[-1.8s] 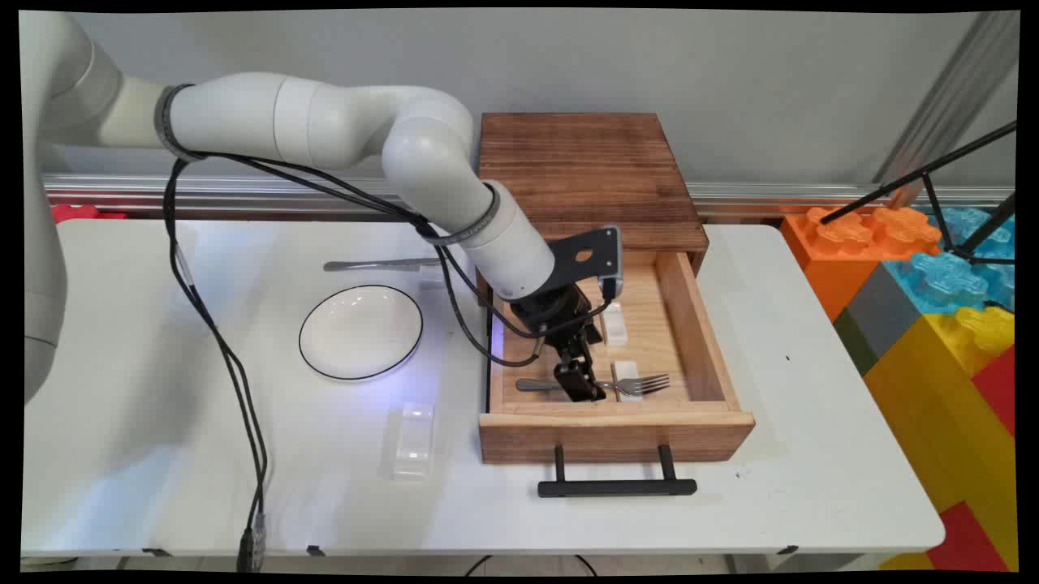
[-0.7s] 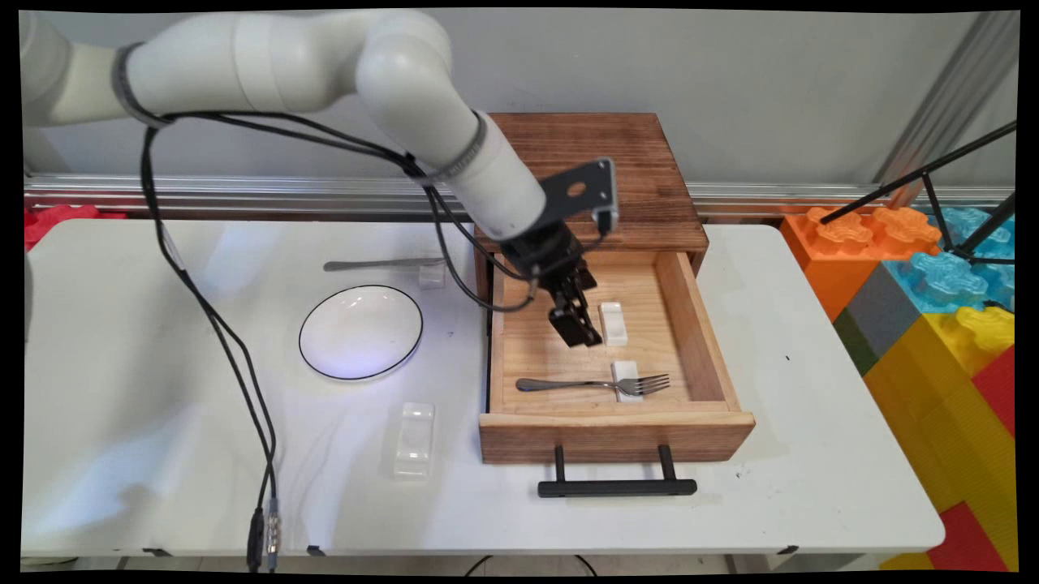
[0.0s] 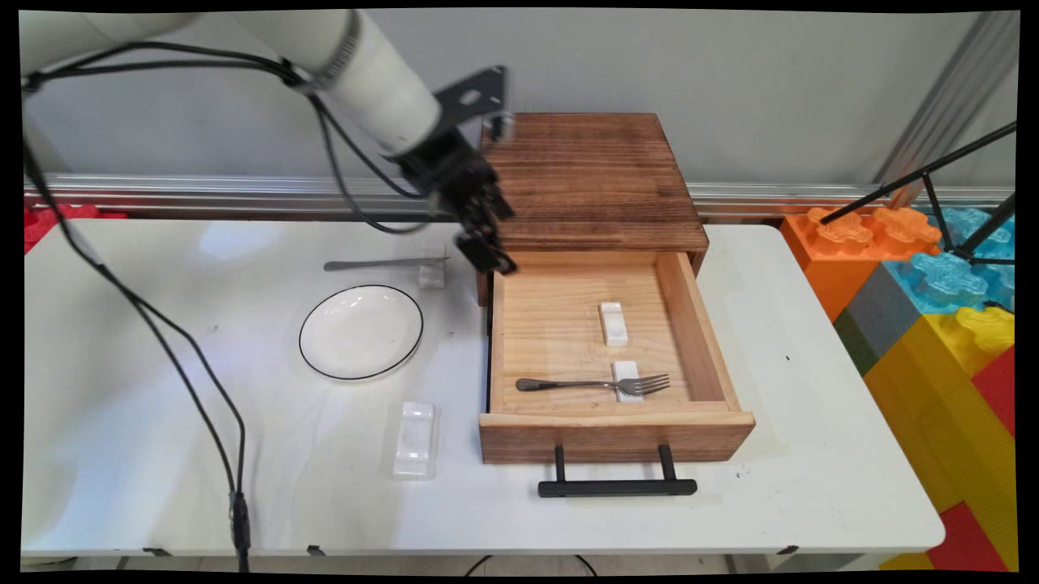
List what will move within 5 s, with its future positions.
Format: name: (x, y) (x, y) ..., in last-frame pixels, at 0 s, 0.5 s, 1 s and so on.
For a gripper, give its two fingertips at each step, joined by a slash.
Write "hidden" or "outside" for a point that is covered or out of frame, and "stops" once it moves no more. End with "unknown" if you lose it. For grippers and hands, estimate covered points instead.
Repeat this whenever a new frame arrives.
silver table knife: (386, 263) (386, 263) (386, 263) (386, 263) (386, 263) (386, 263) (386, 263) (386, 263) (385, 262) (385, 253) (381, 236)
black robot gripper: (508, 271)/(507, 216) (431, 256)/(433, 203) (374, 249)/(380, 199) (360, 254)/(368, 209) (363, 260)/(371, 218) (366, 266)/(374, 226) (370, 276)/(377, 237) (375, 278)/(382, 241) (378, 270)/(382, 252) (381, 258)/(382, 251) (377, 240)/(378, 234)

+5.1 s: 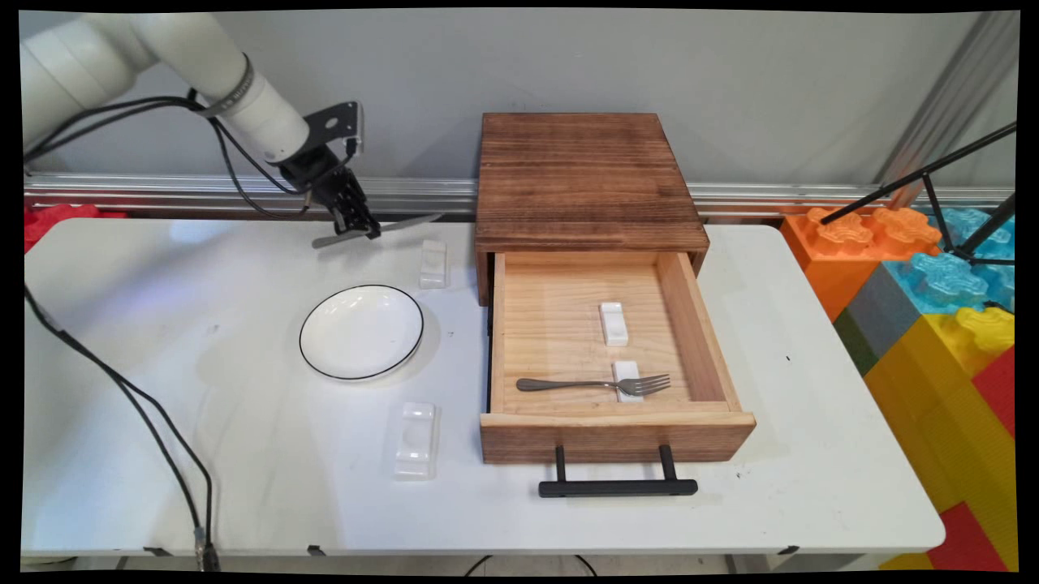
silver table knife: (377, 230) (361, 214) (388, 235) (467, 252) (537, 264) (576, 279) (601, 290) (604, 298) (601, 305) (598, 312) (597, 317)
black robot gripper: (373, 235)/(375, 229) (357, 220)/(359, 212) (385, 242)/(386, 234) (461, 260)/(462, 251) (531, 273)/(531, 263) (570, 286)/(569, 276) (595, 297)/(594, 288) (597, 306)/(595, 296) (595, 313)/(593, 303) (592, 319)/(591, 310) (591, 324)/(590, 314)

